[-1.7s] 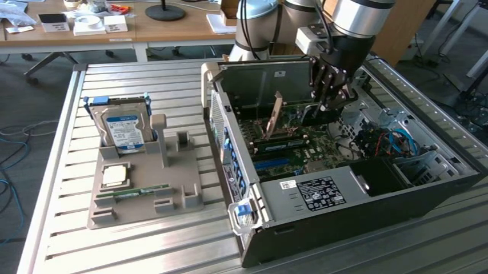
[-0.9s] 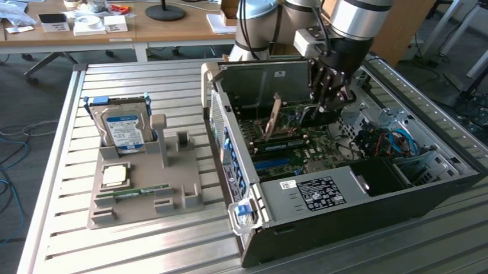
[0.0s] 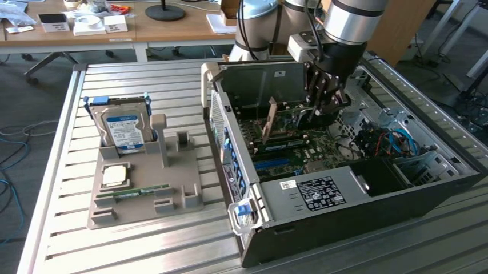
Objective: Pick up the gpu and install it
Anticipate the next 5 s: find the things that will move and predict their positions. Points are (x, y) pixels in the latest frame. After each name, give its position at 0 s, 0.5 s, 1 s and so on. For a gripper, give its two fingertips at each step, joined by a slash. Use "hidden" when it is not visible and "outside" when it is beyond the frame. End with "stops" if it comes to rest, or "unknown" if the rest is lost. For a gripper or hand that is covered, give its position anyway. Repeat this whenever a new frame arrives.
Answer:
gripper: (310, 113)/(313, 119) (307, 115)/(311, 121) (306, 117)/(309, 123) (306, 118)/(309, 123) (305, 119)/(309, 125) stops

